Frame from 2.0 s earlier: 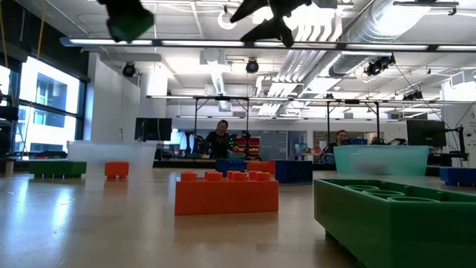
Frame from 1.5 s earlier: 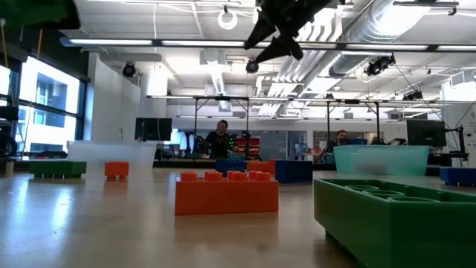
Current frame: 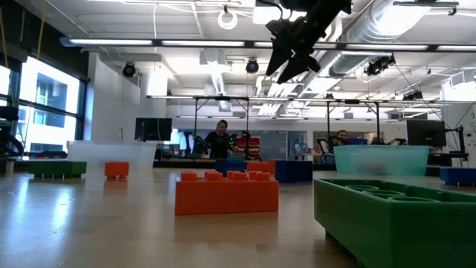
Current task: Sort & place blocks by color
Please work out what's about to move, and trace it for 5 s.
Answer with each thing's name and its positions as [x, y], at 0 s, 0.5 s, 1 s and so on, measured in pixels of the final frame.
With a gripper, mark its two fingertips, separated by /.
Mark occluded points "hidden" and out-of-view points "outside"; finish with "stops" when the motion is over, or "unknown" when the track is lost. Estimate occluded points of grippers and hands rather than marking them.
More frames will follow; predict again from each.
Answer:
orange toy brick: [279, 167] [279, 167] [279, 167] [279, 167] [279, 167] [279, 167] [278, 167] [282, 146] [292, 114] [315, 96] [343, 114]
robot's left gripper: outside outside [79, 23]/[76, 2] [80, 24]/[77, 3] [80, 24]/[77, 3] [80, 24]/[77, 3] [79, 26]/[76, 5] [86, 28]/[84, 10] [95, 29]/[95, 12] [97, 28]/[96, 13] [100, 29]/[98, 13]
robot's right gripper: [268, 77]/[278, 84] [270, 80]/[272, 85] [278, 109]/[268, 105] [282, 145]/[270, 140] [283, 159]/[268, 153] [283, 170]/[267, 164] [278, 175]/[268, 171] [277, 154]/[272, 152] [279, 113]/[279, 113] [301, 91]/[303, 91] [333, 113]/[338, 113]

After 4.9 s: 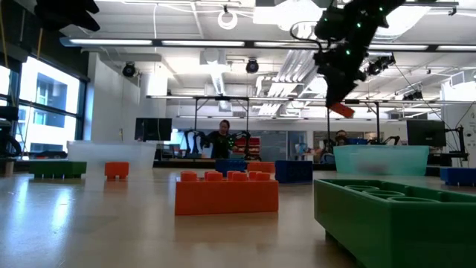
orange toy brick: [341, 110] [349, 129] [357, 147] [364, 162] stops
blue toy brick: [231, 168] [231, 168] [231, 168] [231, 168] [231, 168] [231, 168] [231, 168] [231, 168] [229, 168] [225, 153] [205, 108]
robot's left gripper: [99, 28]/[98, 14] [109, 28]/[110, 10] [131, 22]/[134, 4] [175, 49]/[185, 33] [206, 79]/[219, 64] [217, 74]/[232, 61] [217, 123]/[235, 114] [222, 149]/[241, 143] [216, 176]/[235, 174] [225, 169]/[229, 168] [206, 100]/[209, 98]
robot's right gripper: [328, 107]/[332, 107] [347, 134]/[354, 133] [360, 141]/[368, 139] [357, 138]/[369, 136] [340, 119]/[352, 119] [339, 117]/[351, 117] [341, 118]/[353, 118] [341, 118]/[353, 118] [341, 118]/[353, 118] [341, 118]/[353, 118] [316, 107]/[328, 110]

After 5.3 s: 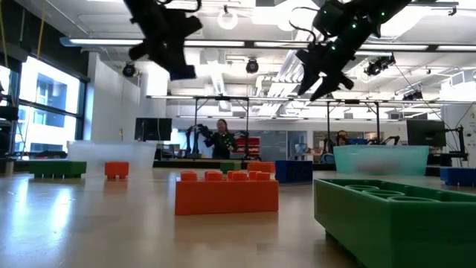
blue toy brick: [181, 71] [143, 89] [135, 115] [132, 133] [130, 144] [128, 153] [127, 157] stops
robot's left gripper: [177, 77]/[180, 76] [140, 94]/[143, 94] [133, 120]/[136, 121] [126, 141]/[130, 142] [124, 142]/[129, 144] [125, 141]/[133, 143] [131, 115]/[140, 115] [135, 89]/[145, 86] [137, 87]/[147, 83] stops
robot's right gripper: [298, 96]/[309, 100] [274, 68]/[283, 76] [272, 63]/[281, 72] [276, 72]/[285, 81] [277, 76]/[286, 85] [273, 71]/[283, 81] [268, 59]/[277, 69] [270, 56]/[278, 65] [263, 98]/[273, 103] [255, 126]/[265, 130] [256, 142]/[265, 144]

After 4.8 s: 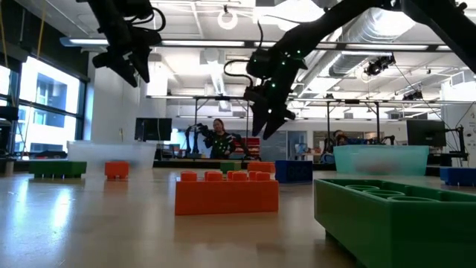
orange toy brick: [260, 168] [260, 168] [262, 165] [266, 150] [269, 134] [294, 102] [336, 108] [362, 123] [364, 138] [367, 154] [367, 158]
robot's left gripper: [136, 87]/[147, 83] [139, 86]/[149, 82] [139, 86]/[150, 82] [140, 86]/[150, 82] [140, 85]/[150, 82] [141, 85]/[150, 82] [145, 84]/[153, 79] [146, 83]/[154, 79] [149, 82]/[156, 77] [137, 84]/[140, 78] [112, 86]/[114, 79]
robot's right gripper: [255, 136]/[264, 139] [255, 148]/[264, 150] [261, 170]/[270, 169] [266, 172]/[270, 171] [271, 145]/[276, 145] [291, 103]/[297, 102] [337, 112]/[342, 108] [366, 129]/[373, 125] [360, 145]/[369, 144] [358, 146]/[374, 146] [347, 132]/[362, 132]

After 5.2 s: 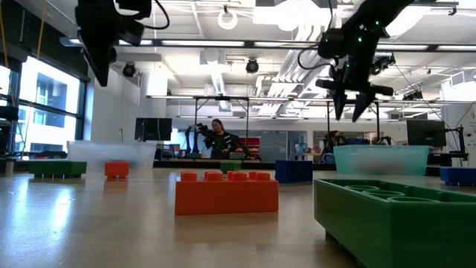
green toy brick: [58, 169] [58, 169] [58, 169] [58, 169] [58, 169] [58, 169] [58, 164] [53, 141] [38, 108] [3, 58] hidden
robot's left gripper: [103, 86]/[101, 77] [101, 79]/[88, 66] [118, 92]/[105, 80] [87, 126]/[71, 118] [68, 151]/[48, 147] [68, 159]/[50, 161] [66, 176]/[49, 180] [67, 165]/[61, 165] [51, 103]/[45, 95] outside outside
robot's right gripper: [338, 121]/[352, 122] [326, 103]/[339, 104] [320, 88]/[331, 90] [319, 86]/[330, 88] [318, 86]/[329, 88] [318, 86]/[329, 88] [317, 85]/[327, 88] stops

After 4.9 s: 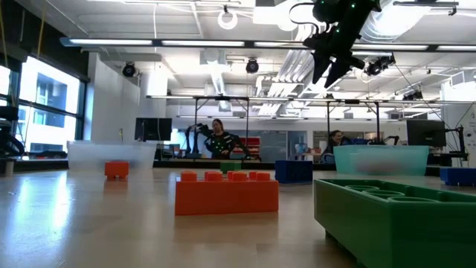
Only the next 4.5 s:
robot's left gripper: outside outside outside outside outside outside outside outside [50, 35]/[15, 3] [73, 25]/outside
robot's right gripper: [314, 84]/[324, 88] [311, 83]/[321, 87] [302, 76]/[312, 82] [294, 62]/[305, 71] [336, 41]/[349, 55] outside/[440, 15] outside outside outside outside

